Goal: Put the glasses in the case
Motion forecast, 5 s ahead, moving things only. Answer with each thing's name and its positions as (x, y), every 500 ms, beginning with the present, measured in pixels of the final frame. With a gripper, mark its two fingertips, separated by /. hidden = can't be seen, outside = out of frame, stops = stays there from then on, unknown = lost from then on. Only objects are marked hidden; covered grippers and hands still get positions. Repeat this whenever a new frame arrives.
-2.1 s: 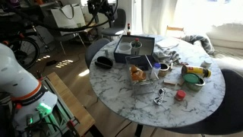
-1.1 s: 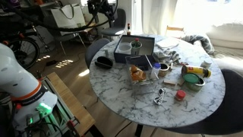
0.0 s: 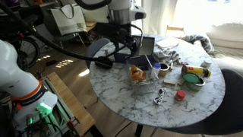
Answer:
gripper: (132, 56)/(118, 51) (145, 66)/(130, 58) (145, 64)/(130, 57) (147, 68)/(132, 60) (158, 88)/(142, 80) (166, 101)/(149, 92) (168, 102)/(152, 94) (169, 101)/(154, 94) (167, 101)/(157, 95) (165, 100)/(158, 96) (163, 98)/(161, 97)

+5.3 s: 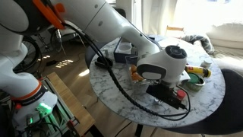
white-framed sunglasses: (160, 96) (165, 90) (165, 79) (159, 65) hidden (117, 45) (105, 46) (101, 46) (96, 49) (95, 54) (99, 59)
gripper: (163, 98)/(161, 97) (166, 94)/(164, 94) (175, 82)/(172, 81) (165, 55)/(163, 56) (140, 44)/(138, 44) (117, 41)/(116, 41) (100, 44)/(99, 45) (100, 44)/(99, 45) (98, 46)/(96, 47) (97, 54)/(96, 55) (101, 57)/(100, 58)

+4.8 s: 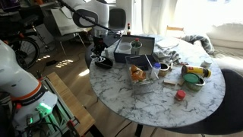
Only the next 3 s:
white-framed sunglasses: (98, 58) (100, 60) (102, 62) (103, 63) stops
gripper: (99, 57)/(98, 58) (103, 58)/(102, 59) (103, 58)/(103, 59) (104, 59)/(102, 61) (107, 54)/(102, 59) (106, 49)/(98, 54) (110, 51)/(97, 55)

